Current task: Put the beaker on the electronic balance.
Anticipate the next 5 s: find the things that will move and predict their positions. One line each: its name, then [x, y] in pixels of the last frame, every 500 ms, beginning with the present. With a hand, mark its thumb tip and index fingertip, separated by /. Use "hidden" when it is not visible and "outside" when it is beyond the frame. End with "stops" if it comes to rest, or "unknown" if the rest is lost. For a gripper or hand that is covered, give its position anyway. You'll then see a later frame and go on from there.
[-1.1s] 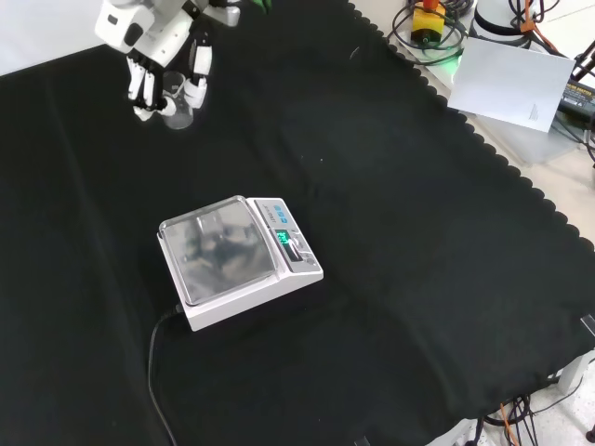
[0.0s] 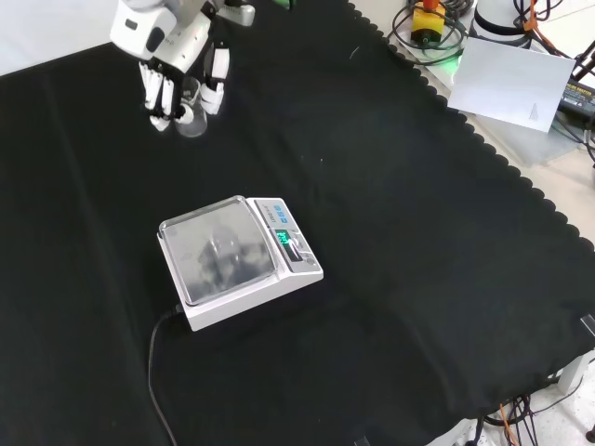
clear glass beaker: [189, 108] [195, 139] [201, 169] [205, 192] [213, 207] [215, 216] [217, 220] stops
white five-fingered robot hand: [206, 107]/[188, 117] [211, 136]/[194, 148] [216, 166]/[200, 179] [218, 190]/[204, 203] [226, 204]/[211, 219] [227, 213]/[212, 229] [230, 215]/[216, 232] [235, 217]/[219, 236] [248, 219]/[205, 252] [247, 206]/[194, 241] [235, 182]/[190, 208]

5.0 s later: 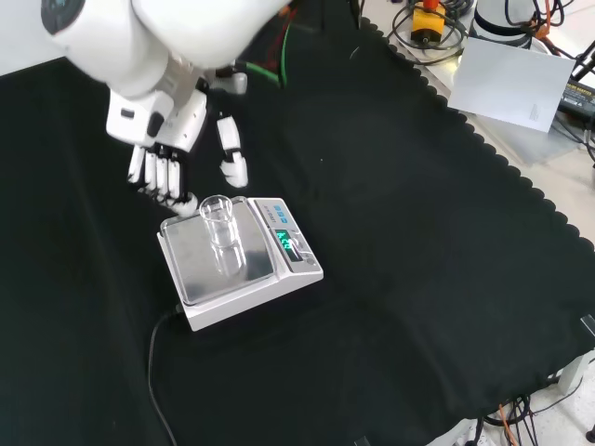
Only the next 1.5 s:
white five-fingered robot hand: [235, 182]/[190, 208] [230, 129]/[219, 139] [246, 63]/[236, 68] [256, 26]/[244, 27]

